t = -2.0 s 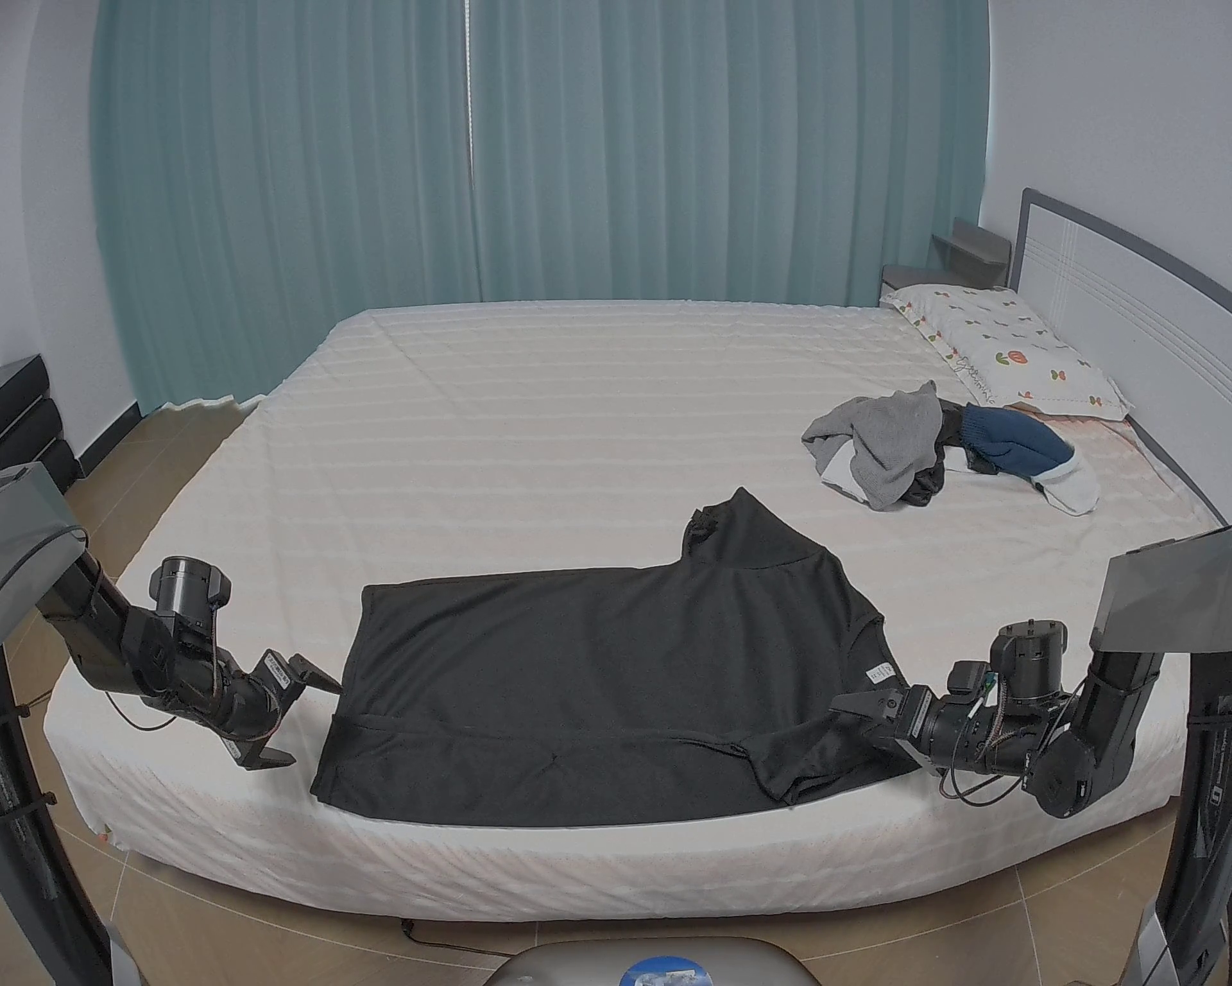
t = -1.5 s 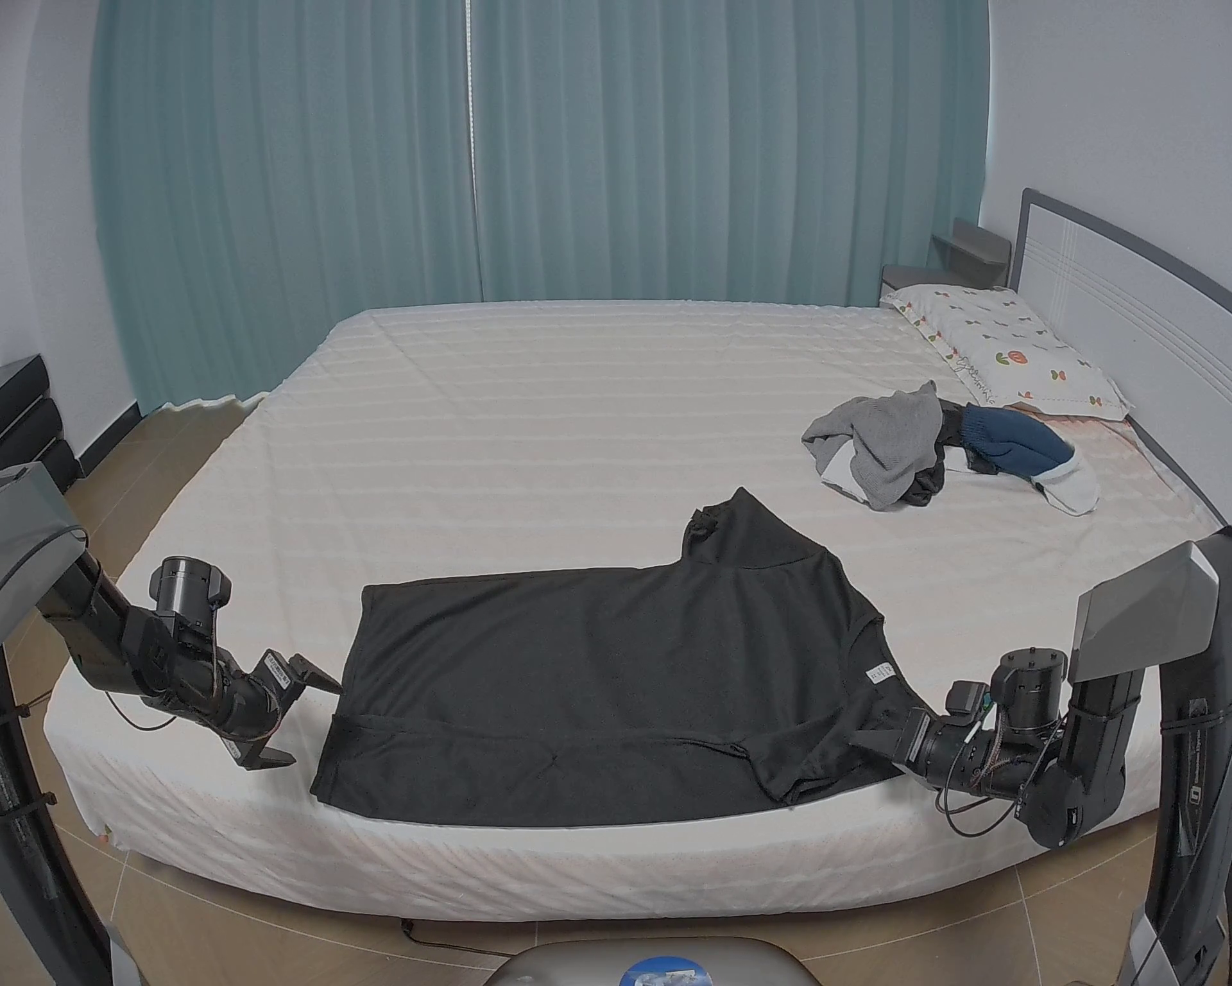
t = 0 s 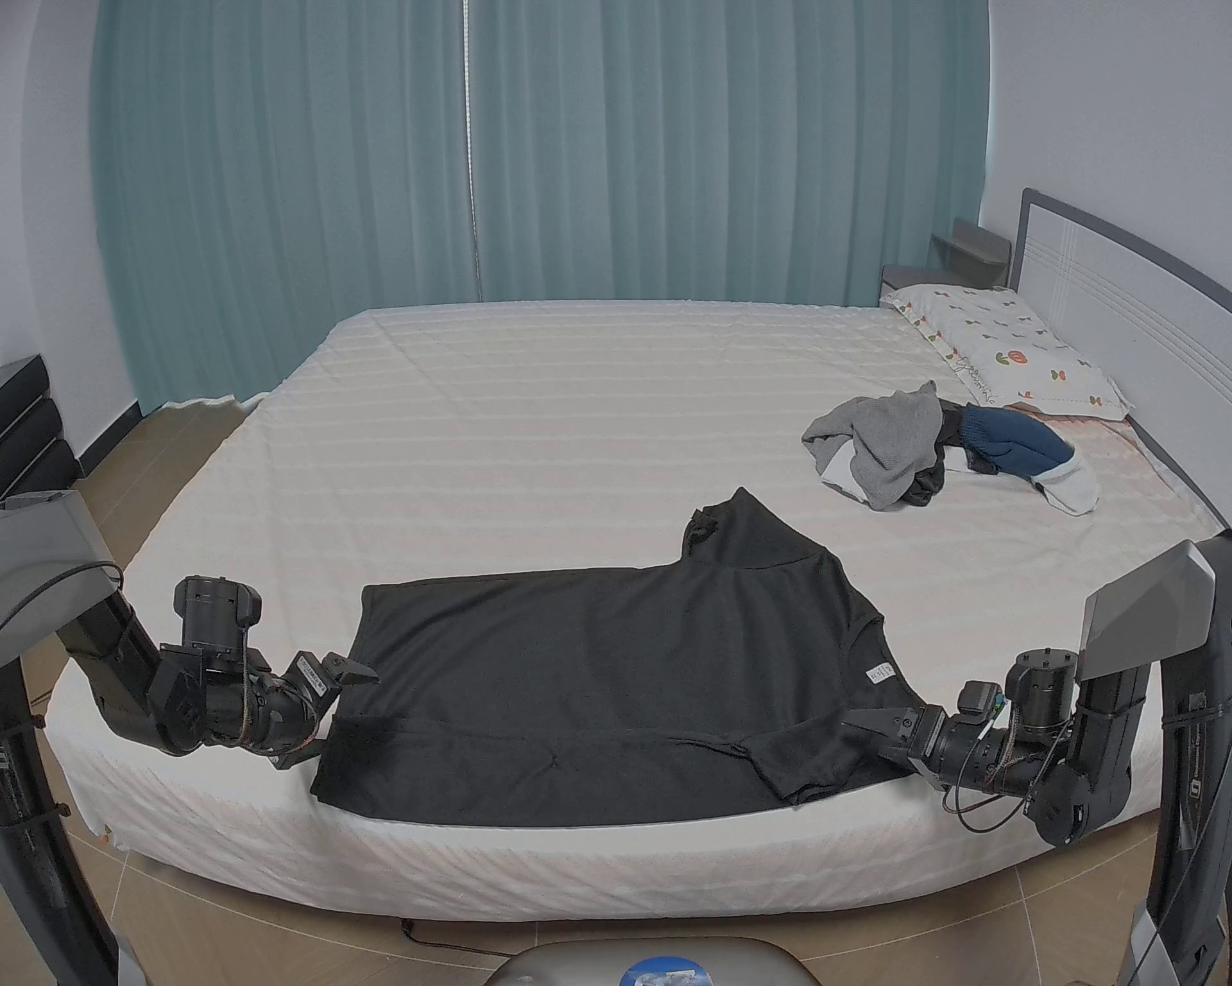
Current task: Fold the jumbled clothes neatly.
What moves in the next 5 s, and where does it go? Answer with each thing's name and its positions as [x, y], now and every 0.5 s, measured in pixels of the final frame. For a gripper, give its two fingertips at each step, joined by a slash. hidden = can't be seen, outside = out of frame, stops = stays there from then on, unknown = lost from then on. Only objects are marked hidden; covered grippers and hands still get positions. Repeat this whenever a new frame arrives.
robot's left gripper: [329, 744]/[374, 680] [336, 724]/[382, 664] [354, 707]/[359, 701] [347, 711]/[350, 707] stops
robot's right gripper: [851, 706]/[882, 743] [865, 683]/[891, 728] [867, 684]/[894, 729] [867, 683]/[894, 728] [850, 703]/[886, 731] [842, 716]/[880, 736] [829, 735]/[870, 747] [859, 741]/[863, 743] [869, 735]/[871, 735] [875, 711]/[885, 717] [881, 679]/[912, 710]

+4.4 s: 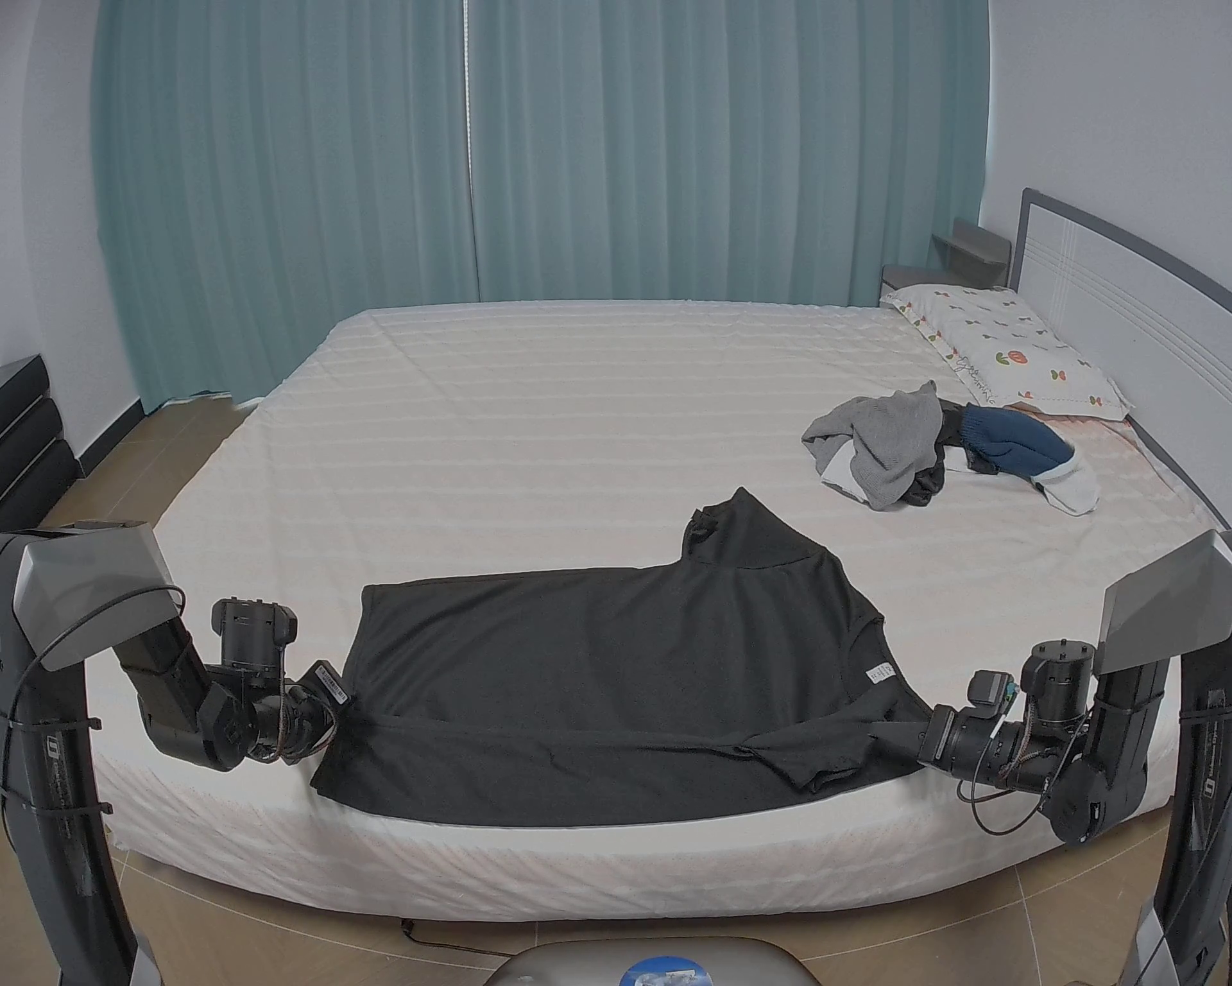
black T-shirt: [631, 686] [631, 686] [631, 686] [631, 686] [631, 686] [631, 686] [631, 686] [631, 686] [631, 701] [631, 731] [631, 752]
robot's left gripper: [341, 710]/[345, 707] [342, 710]/[345, 707] [342, 710]/[345, 706] [342, 710]/[345, 706] [342, 709]/[345, 706] [338, 709]/[341, 705] [337, 711]/[342, 706] [311, 729]/[357, 671] [294, 713]/[334, 649] [295, 712]/[334, 648] [295, 696]/[334, 631]
robot's right gripper: [876, 716]/[879, 718] [879, 683]/[910, 713] [877, 660]/[908, 692] [851, 665]/[884, 694] [859, 678]/[872, 689] [881, 674]/[883, 676] [886, 673]/[889, 675] [880, 637]/[906, 678] [898, 619]/[920, 666] stops

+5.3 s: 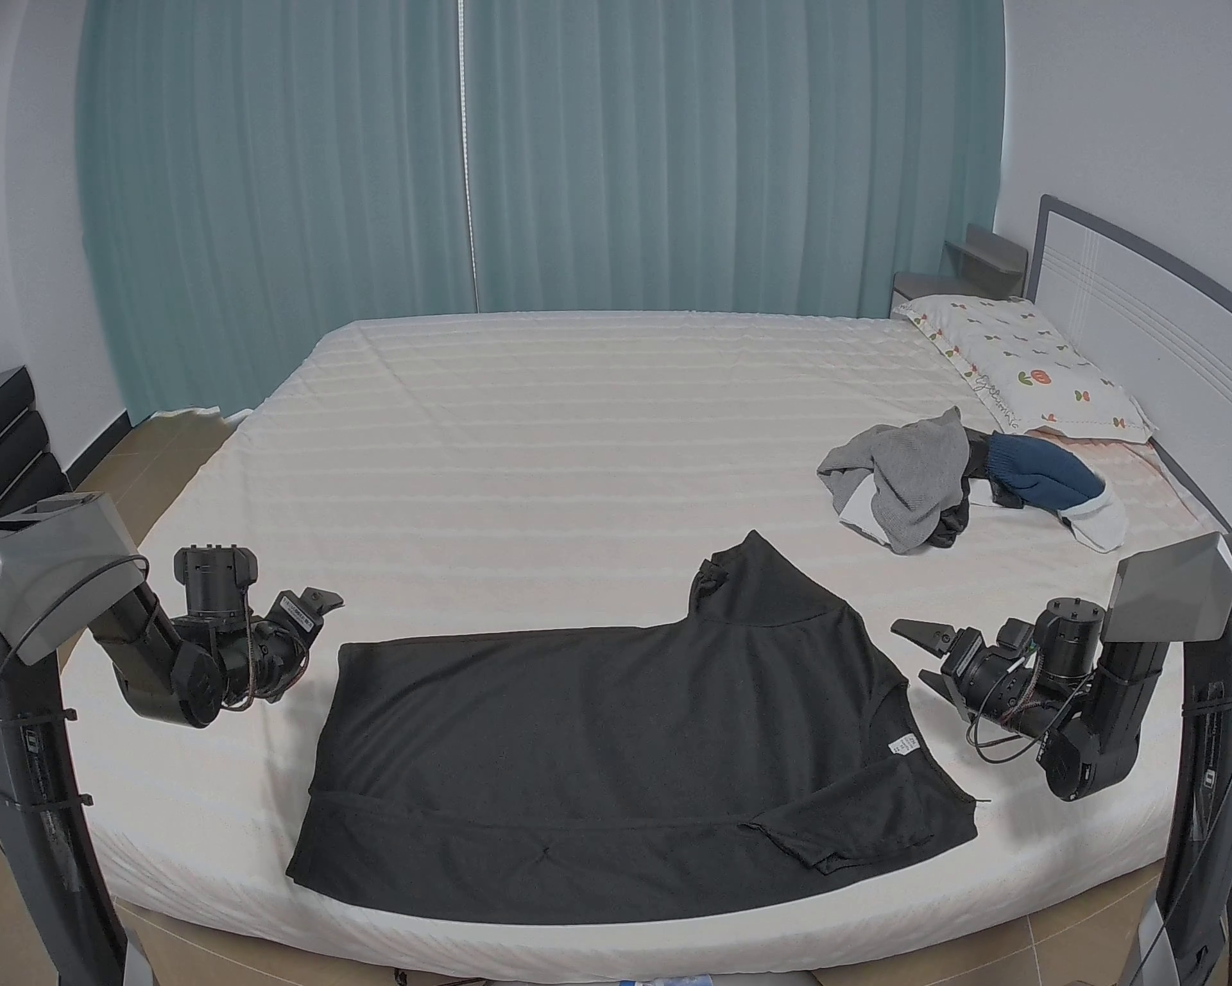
robot's left gripper: [301, 664]/[341, 601] [337, 657]/[386, 612] [344, 656]/[382, 623] [343, 627]/[346, 624] [334, 625]/[337, 621] [335, 627]/[338, 623] [335, 627]/[338, 623] [335, 626]/[338, 622] [332, 621]/[334, 617] [323, 612]/[326, 609] [321, 622]/[324, 619]
robot's right gripper: [900, 617]/[925, 665] [901, 616]/[926, 664] [899, 618]/[924, 665] [885, 597]/[915, 646] [851, 563]/[891, 609] [813, 524]/[861, 563] [794, 548]/[841, 584] [805, 575]/[819, 584] [827, 562]/[829, 564] [844, 546]/[847, 548] [862, 559]/[865, 561]

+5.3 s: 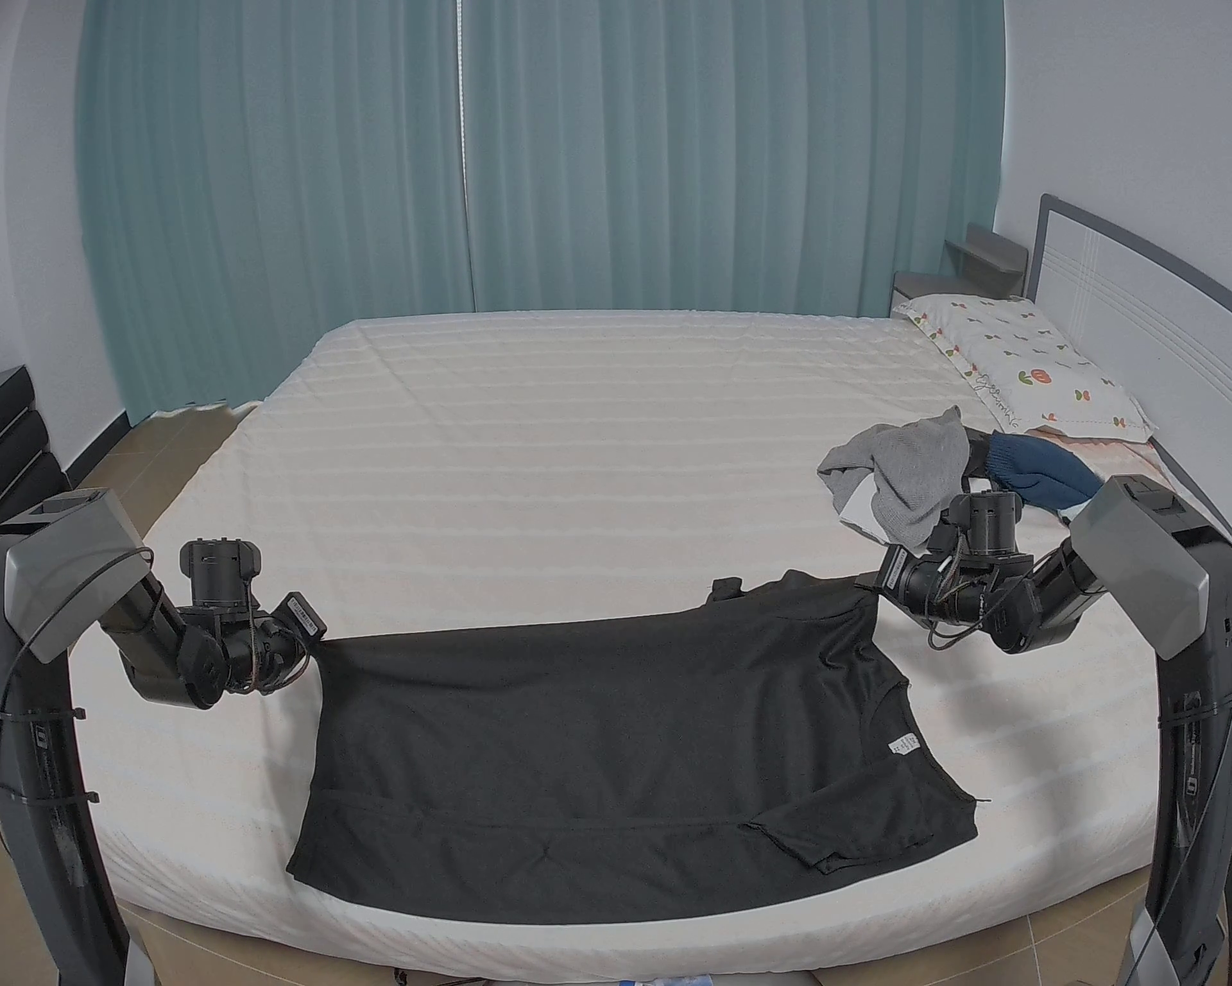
black T-shirt: [629, 757] [629, 771] [629, 786] [629, 795] [629, 801] stops
robot's left gripper: [315, 640]/[318, 636] [310, 637]/[314, 634] [302, 669]/[306, 666] [310, 749]/[314, 747] [304, 768]/[309, 767] [304, 783]/[308, 782] [275, 796]/[345, 775] [286, 741]/[345, 696] [322, 732]/[354, 708] [331, 715]/[334, 712] [330, 718]/[333, 715]
robot's right gripper: [866, 574]/[869, 576] [883, 583]/[885, 585] [896, 631]/[899, 632] [904, 703]/[907, 703] [913, 715]/[916, 715] [913, 734]/[916, 734] [880, 709]/[937, 716] [865, 636]/[912, 678] [871, 629]/[911, 679] [874, 634]/[914, 683] [885, 651]/[899, 668]

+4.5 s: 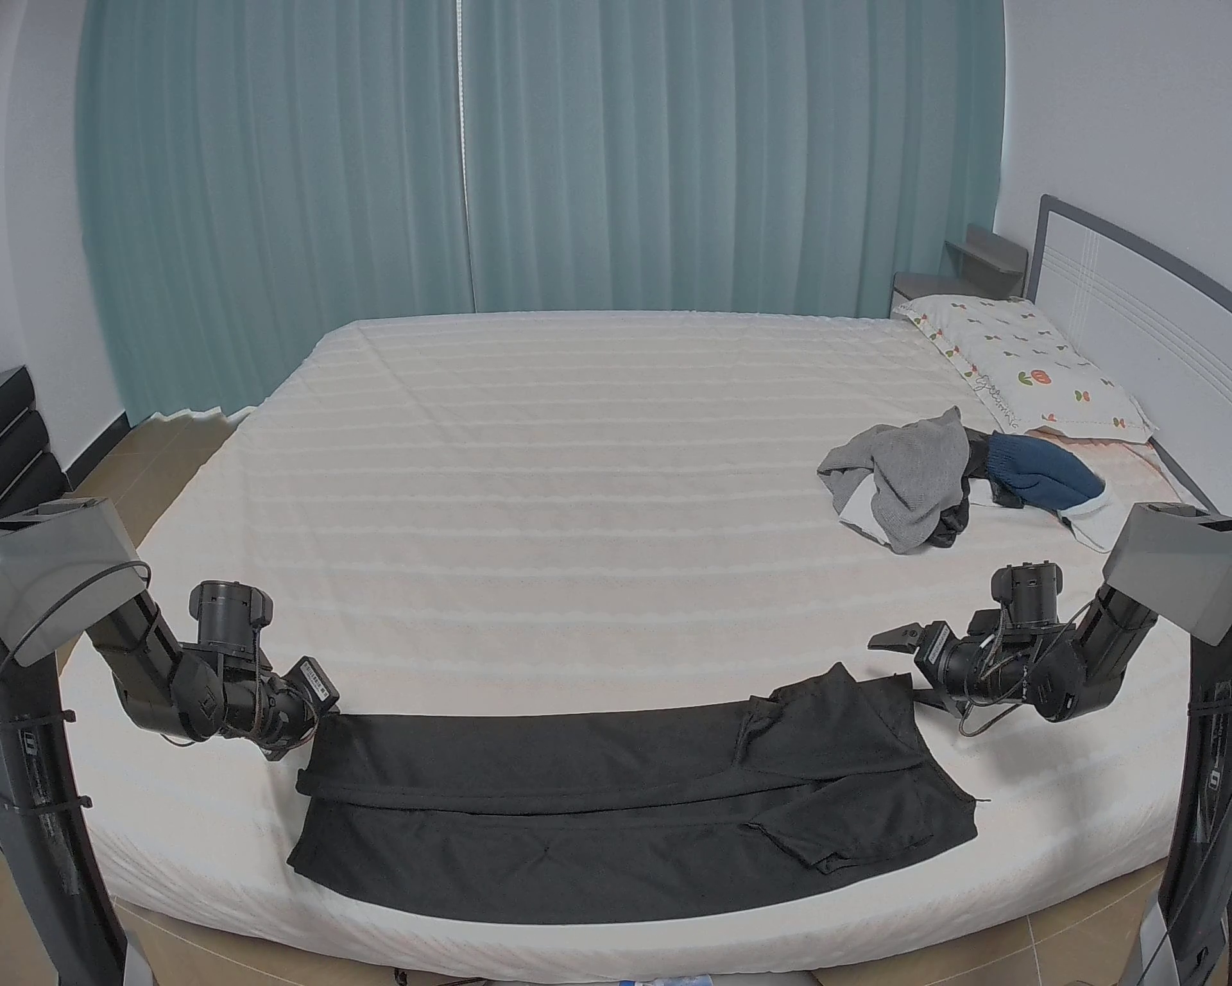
robot's left gripper: [331, 715]/[334, 712] [330, 718]/[333, 715] [330, 720]/[333, 717] [308, 744]/[357, 696] [308, 742]/[354, 684] stops
robot's right gripper: [874, 634]/[914, 683] [885, 651]/[899, 668] [895, 645]/[898, 648] [881, 619]/[916, 665] [866, 629]/[906, 665] [847, 677]/[889, 701] [869, 714]/[872, 715] [894, 710]/[897, 711] [893, 715]/[905, 719] [805, 667]/[860, 688] [737, 688]/[800, 709]

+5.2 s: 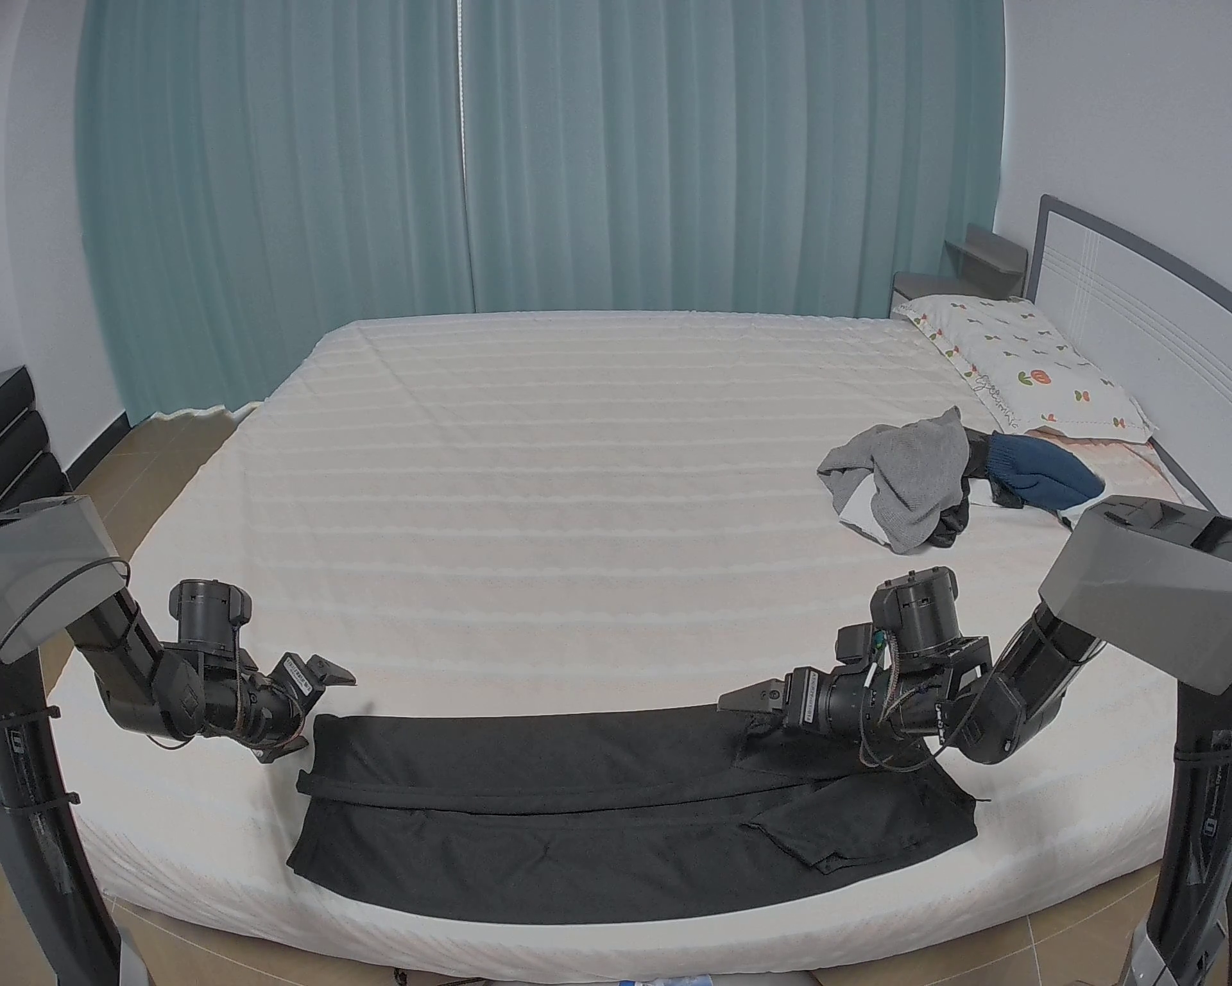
black T-shirt: [629, 805] [629, 805] [629, 805] [629, 805] [629, 800] [629, 773] [629, 747] stops
robot's left gripper: [306, 741]/[351, 682] [306, 740]/[351, 682] [306, 740]/[351, 682] [306, 741]/[351, 682] [306, 738]/[350, 677] [297, 743]/[341, 680] [294, 768]/[338, 708] [305, 796]/[356, 744] [328, 797]/[332, 795] [314, 822]/[318, 821] [267, 804]/[326, 766]
robot's right gripper: [722, 691]/[786, 711] [698, 669]/[759, 696] [719, 626]/[773, 665] [799, 638]/[847, 683] [834, 640]/[877, 695] [860, 635]/[894, 696] [864, 642]/[897, 703] [865, 642]/[898, 703] [869, 636]/[901, 696] stops

